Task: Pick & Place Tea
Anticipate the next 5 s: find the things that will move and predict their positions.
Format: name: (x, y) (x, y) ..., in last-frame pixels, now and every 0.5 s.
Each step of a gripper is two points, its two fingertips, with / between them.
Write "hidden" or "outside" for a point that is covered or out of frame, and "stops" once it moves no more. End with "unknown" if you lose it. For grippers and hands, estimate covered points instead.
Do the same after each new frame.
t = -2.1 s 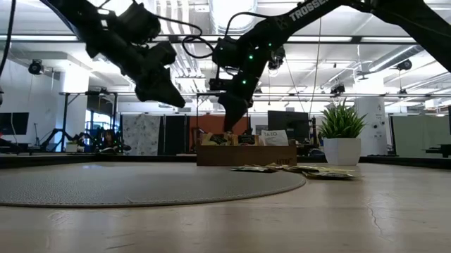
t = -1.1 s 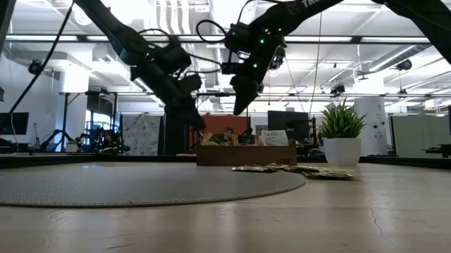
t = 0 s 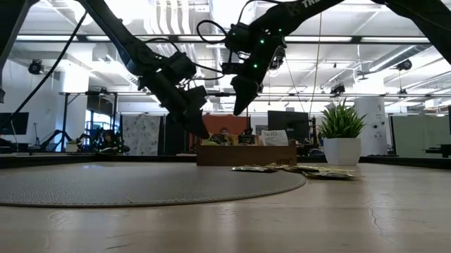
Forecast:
yellow-green tea packet: (215, 141) (217, 142) (217, 133) (216, 121) (215, 110) (214, 108) (214, 107) (214, 106) (214, 106) (213, 133) hidden
robot's left gripper: (205, 137)/(207, 137) (207, 137)/(209, 136) (210, 138)/(210, 138) (212, 125)/(212, 125) (208, 109)/(208, 109) (207, 102)/(207, 102) (208, 101)/(208, 101) (208, 101)/(208, 101) (208, 101)/(208, 101) (201, 110)/(203, 108) (203, 114)/(204, 113)
robot's right gripper: (234, 115)/(236, 114) (235, 115)/(236, 114) (236, 116)/(237, 115) (236, 116)/(237, 115) (220, 91)/(219, 91) (219, 93)/(219, 93) (218, 95)/(218, 96) (217, 95)/(217, 95) (216, 94)/(216, 94) (219, 101)/(219, 101) (220, 103)/(220, 103)

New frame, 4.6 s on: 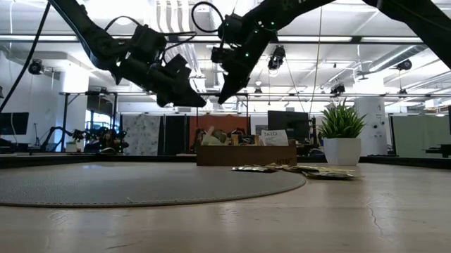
yellow tea packet: (326, 170) (326, 170) (326, 170) (326, 170) (326, 170) (326, 170) (326, 170) (327, 168) (327, 167) (321, 159) (314, 149)
dark-label tea packet: (329, 175) (329, 175) (329, 175) (329, 175) (329, 175) (329, 175) (329, 175) (334, 173) (336, 173) stops
robot's left gripper: (202, 106)/(205, 105) (203, 109)/(205, 108) (205, 108)/(206, 106) (210, 98)/(209, 95) (242, 96)/(240, 93) (291, 145)/(292, 144) (295, 161)/(296, 160) (295, 173)/(296, 172) (293, 175)/(294, 175) (292, 176)/(293, 176) (294, 172)/(295, 171)
robot's right gripper: (219, 103)/(219, 103) (225, 106)/(225, 106) (279, 126)/(279, 126) (321, 127)/(321, 128) (334, 147)/(346, 153) (348, 144)/(361, 150) (343, 153)/(358, 161) (339, 160)/(354, 169) (330, 167)/(341, 174) (329, 163)/(339, 169) (313, 153)/(318, 157)

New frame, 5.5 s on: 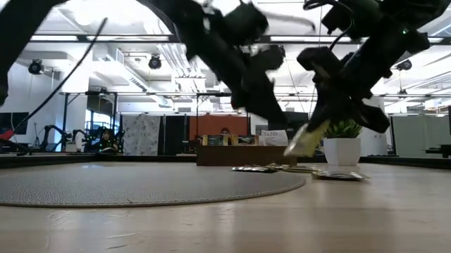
yellow tea packet: (307, 139) (267, 90) (255, 77) (250, 75) (247, 77) (244, 84) (237, 91) (223, 83) (212, 73) (210, 81) (209, 84)
robot's left gripper: (282, 127)/(284, 126) (250, 75)/(252, 77) (247, 68)/(253, 71) (237, 75)/(244, 81) (234, 80)/(239, 84) (236, 82)/(237, 83) (232, 91)/(232, 92) (220, 86)/(220, 86) (207, 82)/(207, 81) (208, 87)/(208, 86) (206, 87)/(207, 87)
robot's right gripper: (309, 134)/(309, 134) (269, 90)/(269, 90) (252, 84)/(252, 84) (245, 81)/(246, 82) (244, 78)/(244, 78) (244, 78)/(244, 79) (242, 73)/(249, 87) (253, 57)/(256, 69) (228, 59)/(231, 65) (216, 71)/(218, 78) (212, 80)/(213, 82)

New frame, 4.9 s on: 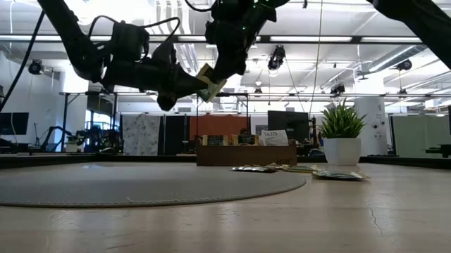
yellow tea packet: (209, 83) (210, 86) (219, 102) (216, 112) (226, 110) (220, 105) (218, 105) (218, 115) (215, 128) (214, 136) (214, 142)
robot's left gripper: (206, 88)/(207, 87) (205, 92)/(206, 90) (191, 120)/(196, 113) (203, 121)/(209, 116) (207, 124)/(213, 119) (198, 106)/(206, 102) (207, 115)/(214, 112) (184, 113)/(191, 114) (162, 99)/(169, 97) (158, 98)/(165, 96) (158, 98)/(165, 97)
robot's right gripper: (213, 79)/(214, 83) (213, 82)/(213, 82) (227, 106)/(227, 106) (218, 108)/(218, 108) (222, 101)/(222, 101) (225, 100)/(225, 100) (221, 98)/(221, 98) (222, 106)/(222, 106) (218, 124)/(218, 124) (219, 134)/(219, 134) (217, 134)/(217, 134)

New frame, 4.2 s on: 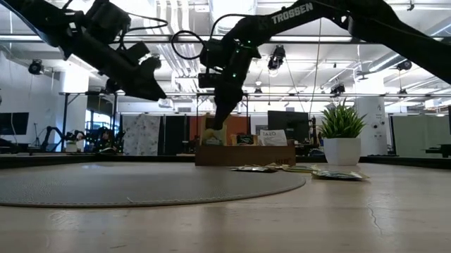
yellow tea packet: (214, 133) (214, 138) (215, 144) (215, 148) (215, 148) (215, 148) (215, 148) hidden hidden hidden hidden
round grey placemat: (141, 185) (141, 185) (141, 185) (141, 185) (141, 185) (141, 185) (141, 185) (141, 184) (142, 185) (145, 189) (149, 196)
robot's left gripper: (158, 98)/(165, 96) (158, 98)/(165, 96) (158, 98)/(165, 96) (157, 99)/(165, 97) (162, 100)/(169, 95) (185, 86)/(186, 75) (227, 122)/(224, 121) (242, 146)/(236, 150) (241, 169)/(234, 173) (247, 166)/(241, 166) (245, 164)/(240, 164)
robot's right gripper: (214, 127)/(214, 127) (216, 133)/(216, 133) (215, 134)/(215, 134) (222, 110)/(224, 108) (214, 83)/(215, 84) (282, 101)/(283, 104) (272, 124)/(280, 132) (264, 154)/(281, 167) (264, 163)/(279, 174) (260, 160)/(273, 170) (264, 166)/(274, 174)

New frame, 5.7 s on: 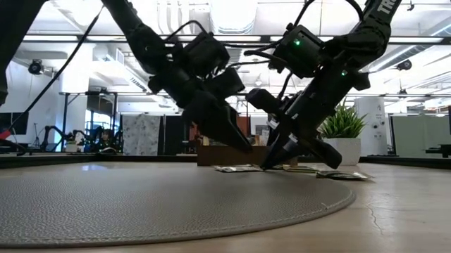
green tea packet: (238, 169) (232, 162) (242, 165) (246, 167) (247, 167) (248, 166) (251, 162) (252, 156) (225, 126) (219, 132) (216, 139)
round grey placemat: (154, 204) (154, 204) (154, 204) (154, 204) (154, 204) (155, 204) (156, 204) (157, 203) (154, 191) stops
robot's left gripper: (249, 150)/(246, 150) (218, 148)/(216, 147) (196, 124)/(198, 123) (172, 118)/(177, 111) (226, 139)/(229, 130) (234, 166)/(238, 163) (235, 171)/(239, 168) (234, 172)/(238, 169) (204, 122)/(211, 121) (177, 94)/(184, 87) (172, 99)/(179, 93)
robot's right gripper: (260, 169)/(261, 169) (255, 160)/(255, 160) (256, 132)/(256, 132) (251, 105)/(251, 105) (268, 135)/(269, 135) (266, 139)/(273, 145) (259, 156)/(267, 162) (251, 152)/(254, 155) (227, 116)/(227, 116) (220, 123)/(220, 123) (213, 127)/(213, 127)

